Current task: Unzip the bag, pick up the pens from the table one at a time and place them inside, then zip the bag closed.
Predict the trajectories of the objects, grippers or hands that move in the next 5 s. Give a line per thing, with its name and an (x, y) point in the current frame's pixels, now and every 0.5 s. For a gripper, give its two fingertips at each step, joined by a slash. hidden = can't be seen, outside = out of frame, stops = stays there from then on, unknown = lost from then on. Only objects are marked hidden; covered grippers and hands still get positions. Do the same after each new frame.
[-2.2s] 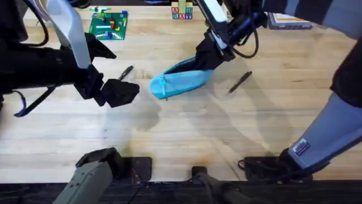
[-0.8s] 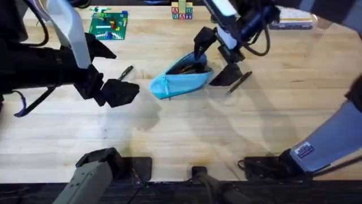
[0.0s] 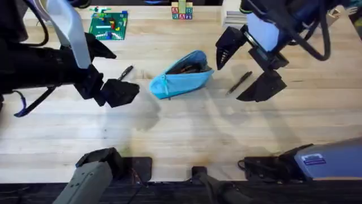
dark ballpoint pen: (240, 83) (240, 83) (240, 83) (240, 83) (240, 83) (240, 83) (240, 83) (241, 83) (242, 83) (247, 72) (258, 50)
robot's right gripper: (237, 99)/(218, 71) (241, 84)/(246, 65) (224, 70)/(242, 70) (238, 61)/(266, 77) (245, 63)/(268, 82) (238, 71)/(257, 89) (236, 73)/(252, 91) (237, 78)/(250, 92) (242, 84)/(243, 85) (246, 76)/(246, 76) (264, 46)/(264, 46)

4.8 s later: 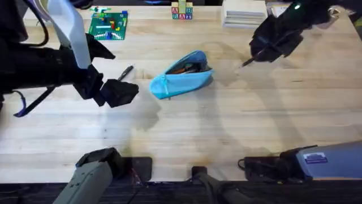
dark ballpoint pen: (256, 56) (262, 41) (235, 39) (215, 55) (205, 59) (194, 63) (186, 68) (184, 71) (184, 70) hidden hidden
robot's right gripper: (258, 55)/(258, 55) (263, 37)/(263, 37) (235, 41)/(235, 41) (214, 57)/(214, 57) (206, 58)/(206, 58) (193, 61)/(193, 60) (190, 71)/(190, 71) (191, 76)/(188, 70) (195, 84)/(184, 61) (193, 73)/(188, 44) (204, 57)/(216, 26)

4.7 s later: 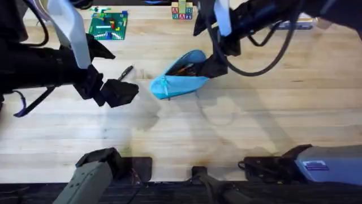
dark ballpoint pen: (120, 79) (120, 79) (120, 79) (120, 79) (120, 79) (120, 79) (120, 79) (120, 79) (119, 78) (118, 78) (122, 64)
robot's left gripper: (116, 57)/(138, 82) (116, 57)/(138, 82) (114, 55)/(138, 79) (98, 59)/(125, 74) (101, 65)/(124, 76) (108, 75)/(127, 84) (110, 75)/(128, 83) (113, 76)/(126, 82) (114, 76)/(124, 80) (120, 78)/(120, 78) (121, 65)/(121, 65)
robot's right gripper: (193, 67)/(193, 36) (215, 59)/(235, 32) (227, 73)/(251, 53) (227, 75)/(251, 54) stops

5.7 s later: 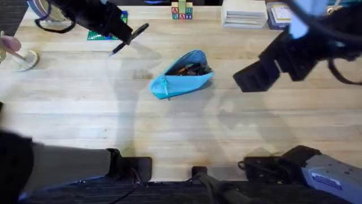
dark ballpoint pen: (130, 39) (151, 42) (173, 45) (185, 50) (190, 57) (194, 63) (194, 66) hidden hidden hidden hidden
robot's left gripper: (129, 39)/(130, 39) (156, 39)/(156, 39) (177, 44)/(177, 44) (193, 52)/(193, 52) (192, 62)/(192, 63) (193, 62)/(193, 62) (191, 67)/(191, 67) (190, 72)/(190, 72) (185, 70)/(194, 76) (181, 67)/(199, 80) (181, 50)/(202, 66)
robot's right gripper: (236, 75)/(262, 51) (255, 88)/(284, 60) (259, 93)/(287, 66) stops

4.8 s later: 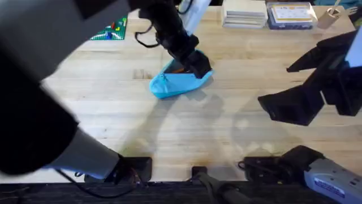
robot's left gripper: (181, 60)/(201, 74) (171, 36)/(196, 57) (145, 28)/(177, 50) (106, 46)/(142, 61) (108, 49)/(143, 63) (108, 48)/(142, 64) (118, 54)/(144, 80) (109, 58)/(133, 85) (105, 53)/(125, 78) (110, 52)/(126, 74) (109, 50)/(126, 73)
robot's right gripper: (259, 94)/(288, 67) (259, 94)/(288, 67) (259, 94)/(288, 67) (259, 94)/(288, 67) (255, 93)/(282, 67) (254, 92)/(282, 67) (252, 89)/(282, 69) (239, 77)/(272, 65) (214, 78)/(248, 66) (177, 84)/(209, 71) (169, 84)/(201, 73)

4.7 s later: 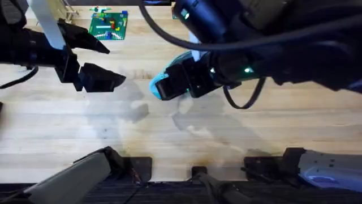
robot's left gripper: (109, 51)/(126, 73) (109, 50)/(126, 73) (105, 55)/(120, 80) stops
robot's right gripper: (172, 86)/(204, 73) (168, 84)/(201, 75) (163, 86)/(196, 81) (157, 88)/(188, 81) (157, 83)/(188, 79) (153, 86)/(183, 81) (152, 85)/(181, 81) (151, 82)/(180, 78) (151, 83)/(178, 79) (151, 81)/(178, 77) (154, 79)/(177, 76)

